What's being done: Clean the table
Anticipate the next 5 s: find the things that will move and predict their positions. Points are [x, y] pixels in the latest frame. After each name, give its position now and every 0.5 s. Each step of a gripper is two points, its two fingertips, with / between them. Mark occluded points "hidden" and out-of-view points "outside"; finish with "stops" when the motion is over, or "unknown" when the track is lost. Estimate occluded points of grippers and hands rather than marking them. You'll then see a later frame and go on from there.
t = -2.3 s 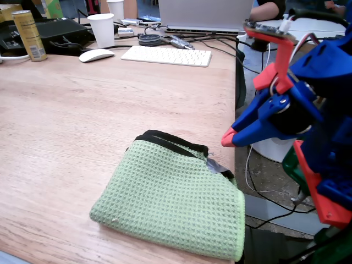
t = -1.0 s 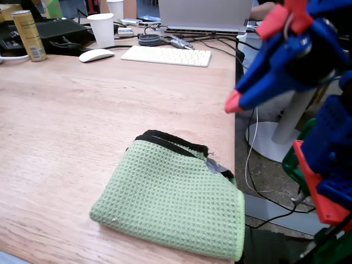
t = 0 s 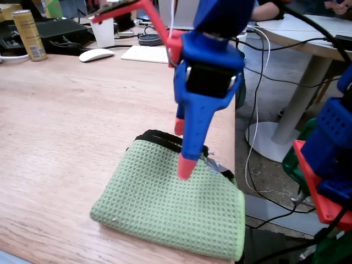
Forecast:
green cleaning cloth: [173, 197] [176, 205] [179, 212] [193, 165] [206, 118] [211, 77] [180, 60] [143, 119] [105, 199] [103, 182] [138, 126]
blue gripper with red tips: [183, 179]/[179, 134] [184, 194]/[181, 166] [185, 209]/[183, 197] [198, 164]/[196, 155] [210, 120]/[209, 113] [215, 80]/[214, 76] [188, 61]/[188, 56] [154, 118]/[154, 111] [118, 194]/[117, 186] [116, 182]/[115, 174] [149, 126]/[147, 120]

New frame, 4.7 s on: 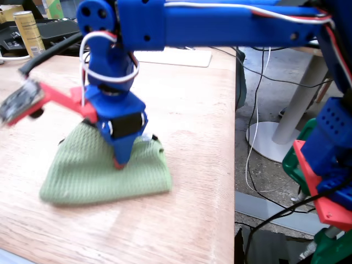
green cleaning cloth: [106, 165] [160, 100] [215, 36] [101, 47] [52, 128] [45, 192] [101, 138] [156, 85] [194, 51] [195, 75] [178, 129]
blue gripper with red tips: [118, 168]/[117, 161] [169, 98]/[168, 93] [219, 29]/[218, 25] [114, 47]/[115, 43] [60, 126]/[62, 121] [47, 188]/[48, 181] [104, 138]/[105, 133] [161, 89]/[161, 85] [200, 52]/[199, 49] [201, 74]/[200, 69] [187, 128]/[185, 122]

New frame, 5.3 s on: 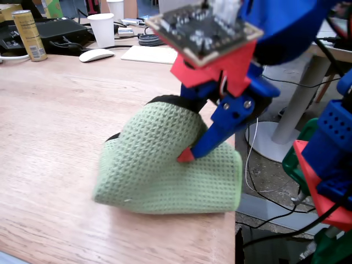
green cleaning cloth: [168, 162] [171, 197] [176, 225] [194, 223] stops
blue gripper with red tips: [178, 160]/[176, 154] [184, 202]/[163, 181] [187, 222]/[152, 184] [184, 153]/[149, 94] [189, 121]/[188, 101] [193, 116]/[197, 106] [196, 118]/[198, 111] [199, 119]/[199, 116] stops

